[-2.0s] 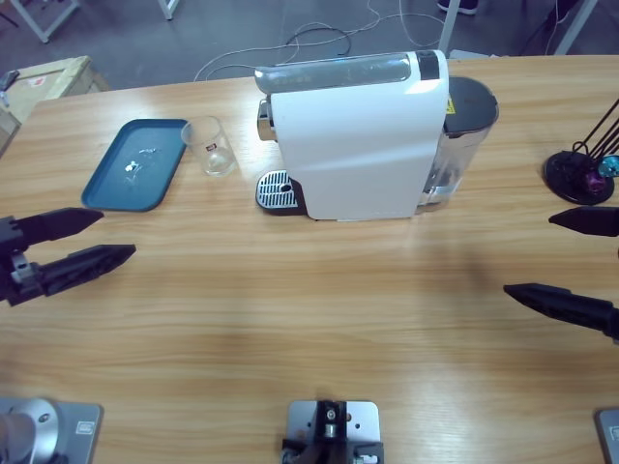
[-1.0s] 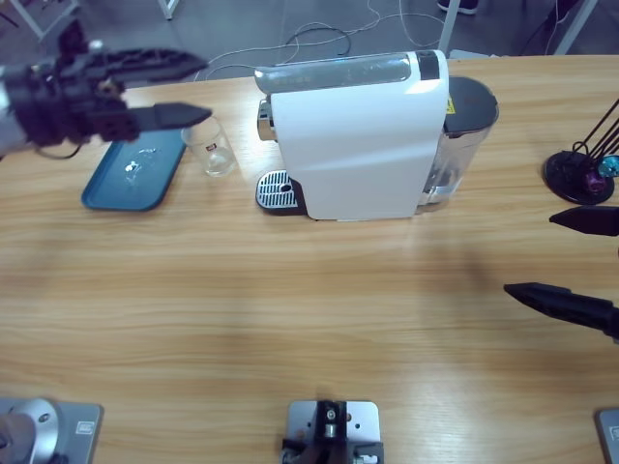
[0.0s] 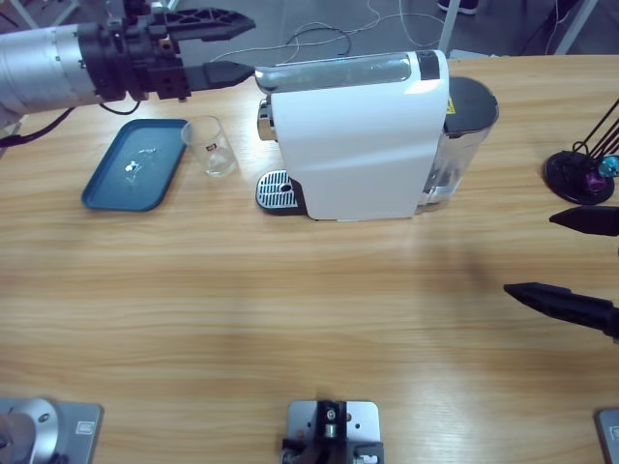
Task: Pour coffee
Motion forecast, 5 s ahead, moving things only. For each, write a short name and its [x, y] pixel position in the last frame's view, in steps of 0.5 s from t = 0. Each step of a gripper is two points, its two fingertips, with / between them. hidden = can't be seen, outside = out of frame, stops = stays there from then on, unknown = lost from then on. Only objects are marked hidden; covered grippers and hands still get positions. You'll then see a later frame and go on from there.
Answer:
silver coffee machine lid: [333, 72] [333, 72] [334, 72] [344, 64] [369, 46] [394, 28] [403, 21] stops
left gripper: [255, 24]/[255, 70] [262, 38]/[259, 73] [268, 52]/[263, 76] [236, 78]/[235, 96] [146, 124]/[162, 141] [56, 170]/[88, 187] [13, 190]/[52, 207] [1, 192]/[43, 210] stops
right gripper: [549, 219]/[504, 287] [551, 218]/[505, 285] [552, 216]/[505, 283] [553, 216]/[506, 281] outside outside outside [597, 160]/[590, 170] [601, 158]/[593, 170] [603, 158]/[595, 171] [608, 158]/[600, 173]

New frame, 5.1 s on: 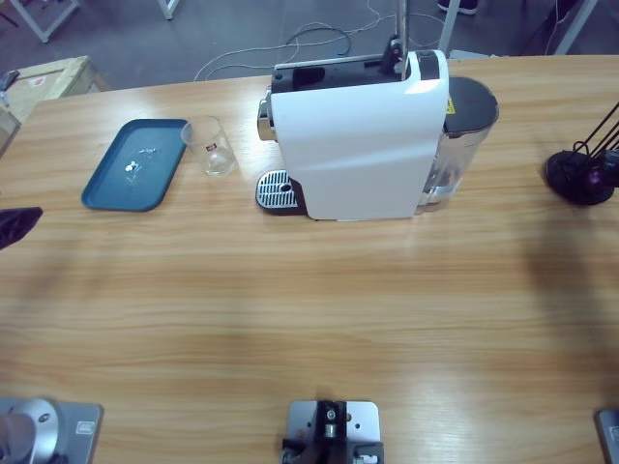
right gripper: [609, 159]/[602, 174] [617, 159]/[610, 174] [617, 159]/[613, 174] [603, 155]/[596, 166] [597, 154]/[588, 165] [596, 155]/[588, 165] [601, 154]/[593, 168] [606, 152]/[598, 168] outside outside outside

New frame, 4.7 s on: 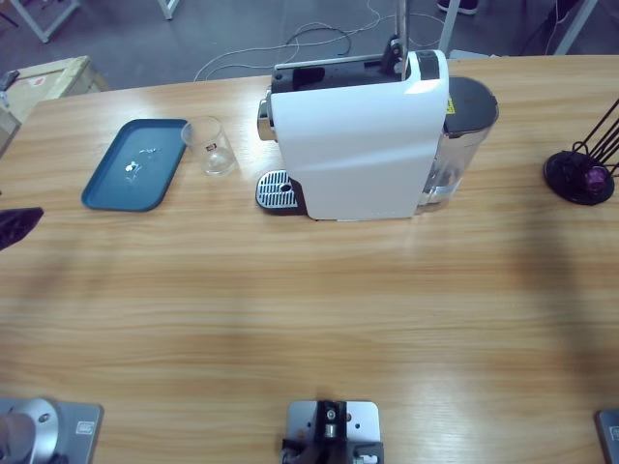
blue coffee capsule: hidden hidden [561, 64] [440, 73] [319, 83] [300, 77] [304, 70] [300, 71] hidden hidden hidden
right gripper: outside outside [565, 58]/[551, 86] [444, 65]/[437, 91] [322, 73]/[322, 96] [301, 68]/[301, 91] [303, 62]/[302, 85] [300, 62]/[297, 87] outside outside outside

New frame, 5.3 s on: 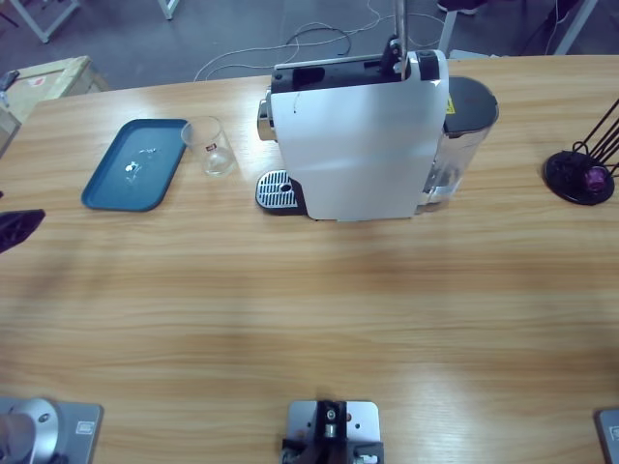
silver coffee machine lid: [401, 21] [381, 19] [360, 20] [338, 32] [331, 61] [331, 67] [333, 72] stops
left gripper: [3, 193]/[45, 212] [3, 193]/[45, 212] [3, 194]/[46, 213] [0, 196]/[45, 215] [0, 197]/[45, 215] [2, 197]/[48, 217] [5, 196]/[51, 219] [120, 140]/[169, 152] [190, 127]/[214, 137] [194, 132]/[221, 147] [198, 138]/[229, 157]
right gripper: [442, 0]/[439, 7] outside outside [296, 7]/[294, 15] [285, 52]/[284, 63] [285, 67]/[286, 83] [290, 85]/[296, 111] [599, 79]/[595, 89] [594, 206]/[590, 213] outside outside

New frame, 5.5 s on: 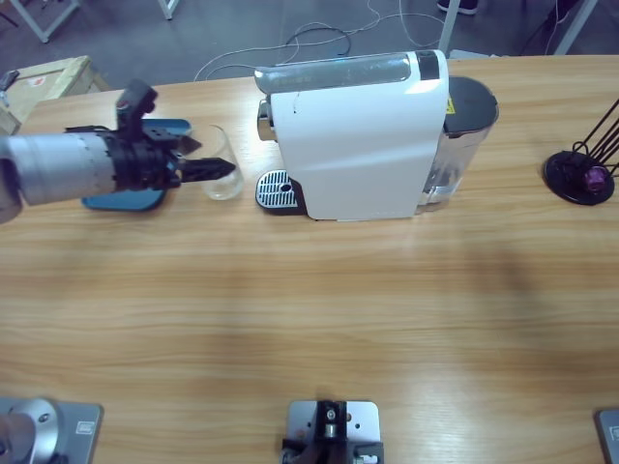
clear glass cup: [214, 162] [237, 164] [261, 166] stops
left gripper: [202, 144]/[236, 167] [230, 147]/[261, 173] [258, 149]/[287, 179] [189, 169]/[219, 199] [95, 193]/[128, 223] [68, 207]/[101, 236] [73, 209]/[105, 237] [74, 210]/[108, 238] [77, 210]/[110, 238] [76, 209]/[112, 240] [73, 205]/[116, 243]
right gripper: outside outside outside outside [464, 19]/[463, 28] [453, 11]/[452, 19] [429, 24]/[428, 33] [421, 47]/[421, 56] [419, 47]/[419, 56] outside outside

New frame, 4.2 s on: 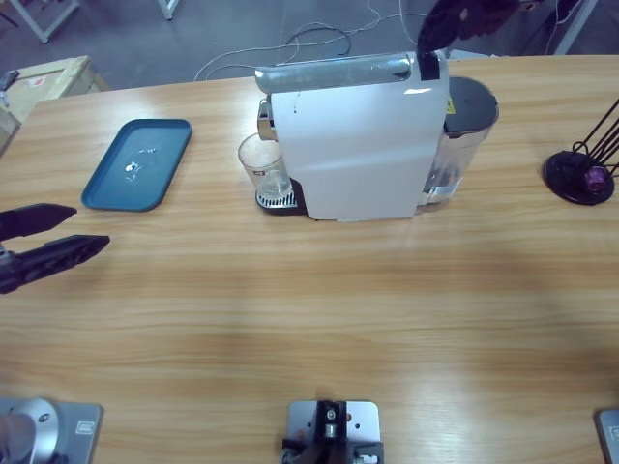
right gripper: [419, 47]/[419, 56] outside outside outside outside [499, 43]/[501, 53] outside outside outside outside [608, 257]/[605, 264]

